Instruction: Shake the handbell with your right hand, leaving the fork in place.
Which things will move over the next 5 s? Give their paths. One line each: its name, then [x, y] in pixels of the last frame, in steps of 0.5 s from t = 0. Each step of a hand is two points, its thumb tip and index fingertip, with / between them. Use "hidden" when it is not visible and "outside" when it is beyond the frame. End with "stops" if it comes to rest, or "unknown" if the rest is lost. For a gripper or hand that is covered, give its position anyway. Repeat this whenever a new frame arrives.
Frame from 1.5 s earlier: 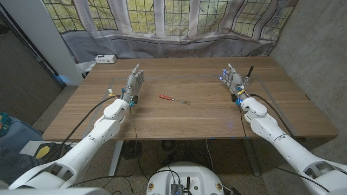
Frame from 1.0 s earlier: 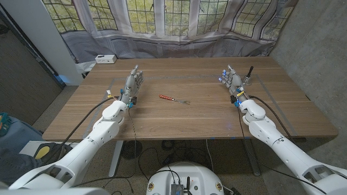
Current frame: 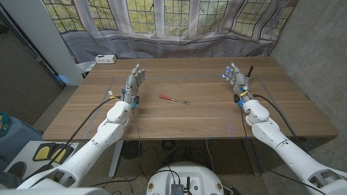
left robot hand: [138, 64]/[144, 69] [140, 63]/[145, 69] [142, 63]/[146, 68] [143, 61]/[146, 67] [145, 61]/[150, 67] [146, 62]/[151, 67] [146, 63]/[151, 68] stops
right robot hand: [232, 63]/[227, 67] [235, 61]/[230, 65] [239, 59]/[234, 63] [240, 56]/[235, 60] [244, 53]/[240, 56] [248, 50]/[243, 54] [250, 50]/[246, 53] [253, 48]/[251, 51] [256, 47]/[255, 50] [258, 46]/[259, 49] [259, 48]/[263, 48]

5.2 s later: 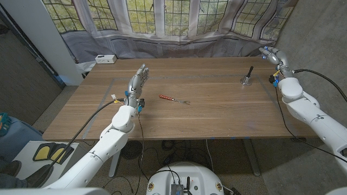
right robot hand: [259, 49]/[264, 48] [257, 52]/[264, 49] [256, 56]/[262, 50] [255, 59]/[259, 52] [252, 61]/[256, 54] [250, 63]/[254, 56] [249, 64]/[252, 58] [248, 65]/[250, 60] [248, 66]/[249, 62] [249, 68]/[249, 64] [249, 69]/[249, 67]

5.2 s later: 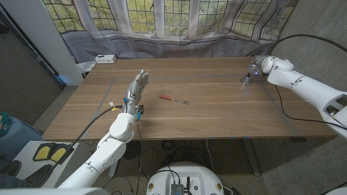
silver handbell with black handle: [247, 77] [247, 77] [247, 77] [247, 77] [247, 78] [247, 78] [248, 78] [248, 76] [247, 72] [245, 69] [242, 68]
right robot hand: [249, 70]/[249, 68] [248, 72]/[248, 70] [248, 72]/[247, 72] [249, 72]/[246, 72] [249, 73]/[246, 73] [249, 73]/[247, 74] [250, 72]/[247, 73] [250, 70]/[248, 71] [249, 67]/[247, 67] [248, 64]/[245, 64] [246, 63]/[242, 64]

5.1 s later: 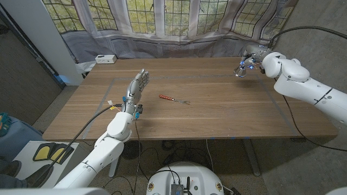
silver handbell with black handle: [242, 68] [237, 69] [233, 70] [224, 68] [215, 61] [212, 57] [213, 61] [220, 66] [231, 70] [241, 73] [252, 73]
right robot hand: [245, 63]/[241, 64] [241, 64]/[237, 65] [237, 65]/[233, 65] [229, 64]/[226, 63] [220, 59]/[218, 57] [218, 57]/[216, 54] [219, 60]/[216, 57] [225, 63]/[222, 61] [234, 65]/[231, 66] [242, 67]/[239, 69] [252, 67]/[249, 68]

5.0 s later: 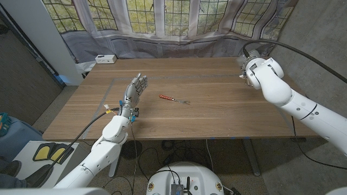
silver handbell with black handle: [252, 73] [273, 60] [269, 62] [257, 67] [244, 68] [226, 65] [209, 55] [208, 44] [210, 48] [217, 59] [237, 66]
right robot hand: [252, 67]/[249, 68] [269, 57]/[273, 56] [267, 58]/[268, 57] [257, 61]/[255, 62] [248, 61]/[244, 63] [232, 61]/[228, 60] [215, 54]/[213, 51] [214, 43]/[213, 39] [216, 47]/[215, 44] [222, 58]/[221, 55] [243, 64]/[240, 63]

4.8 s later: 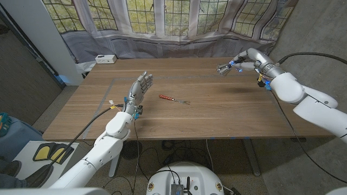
silver handbell with black handle: [227, 67] [253, 64] [268, 56] [274, 52] [266, 56] [258, 60] [247, 62] [233, 62] [224, 61] [218, 62] [212, 63]
right robot hand: [233, 66]/[230, 64] [258, 62]/[254, 61] [272, 53]/[267, 53] [277, 49]/[272, 49] [269, 52]/[265, 52] [261, 55]/[257, 55] [250, 57]/[247, 57] [237, 58]/[234, 58] [228, 58]/[225, 57] [221, 57]/[218, 57] [216, 58]/[212, 58]

